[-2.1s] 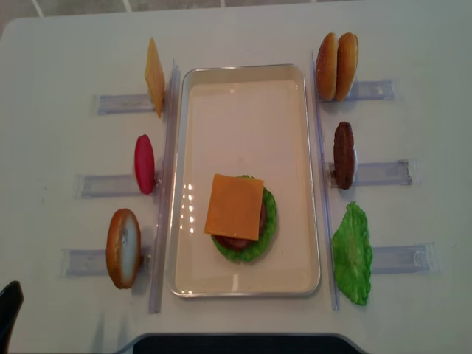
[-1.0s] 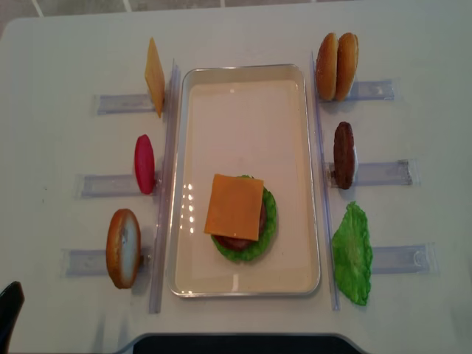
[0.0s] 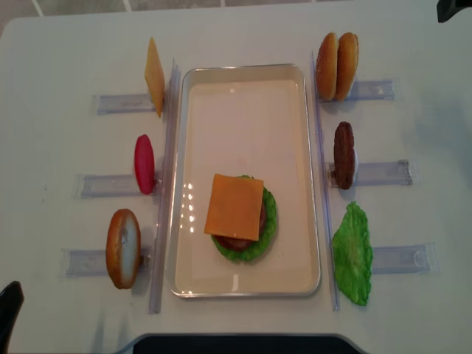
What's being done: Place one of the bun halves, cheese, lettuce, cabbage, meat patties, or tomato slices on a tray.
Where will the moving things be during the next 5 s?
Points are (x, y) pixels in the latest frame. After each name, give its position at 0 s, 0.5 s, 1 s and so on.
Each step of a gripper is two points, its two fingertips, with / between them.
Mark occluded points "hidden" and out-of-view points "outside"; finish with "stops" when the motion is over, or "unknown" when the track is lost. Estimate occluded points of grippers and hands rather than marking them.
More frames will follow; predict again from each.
right gripper: (440, 21)/(469, 7) outside outside (329, 11)/(367, 6) (315, 15)/(351, 13) (320, 28)/(354, 28) (315, 42)/(348, 42) (314, 44)/(346, 43) (313, 45)/(345, 45) (312, 54)/(344, 52) (309, 60)/(342, 56)

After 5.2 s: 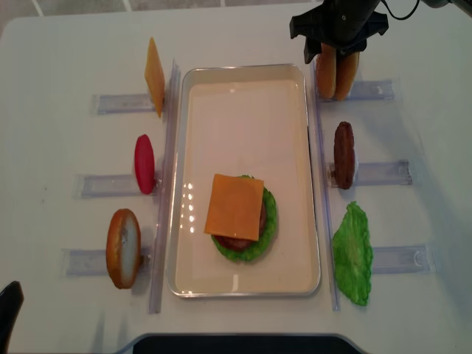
sesame top bun half: (326, 66) (325, 65) (325, 64) (328, 56) (335, 45) (348, 34) (360, 27) (373, 41) (382, 144) (375, 185) (288, 205)
right gripper: (308, 63)/(341, 58) (311, 63)/(339, 59) (317, 63)/(337, 59) (321, 55)/(340, 50) (327, 43)/(347, 39) (340, 29)/(359, 25) (352, 17)/(371, 15) (364, 32)/(385, 29) (372, 140)/(394, 138) (363, 186)/(385, 183) (279, 202)/(298, 201)

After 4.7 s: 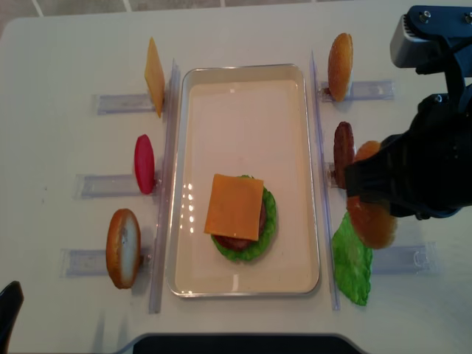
sesame top bun half: (372, 195) (241, 211) (232, 213) (252, 207) (255, 219) (248, 218) (238, 203) stops
right gripper: (358, 196)/(381, 193) (234, 205)/(252, 205) (230, 207)/(243, 208) (255, 200)/(261, 203) (257, 212)/(261, 216) (248, 209)/(253, 214) (238, 192)/(243, 198) (235, 194)/(240, 200) (233, 194)/(239, 200) (235, 192)/(240, 198) (236, 191)/(241, 197)

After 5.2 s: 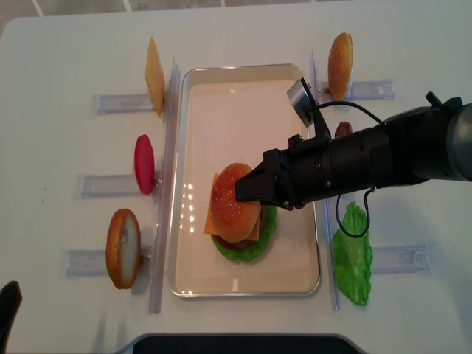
right gripper: (236, 191)/(241, 197) (236, 191)/(241, 197) (234, 190)/(244, 199) (234, 188)/(250, 199) (234, 185)/(255, 198) (242, 171)/(264, 182) (322, 148)/(343, 160) (405, 125)/(426, 138) outside outside outside

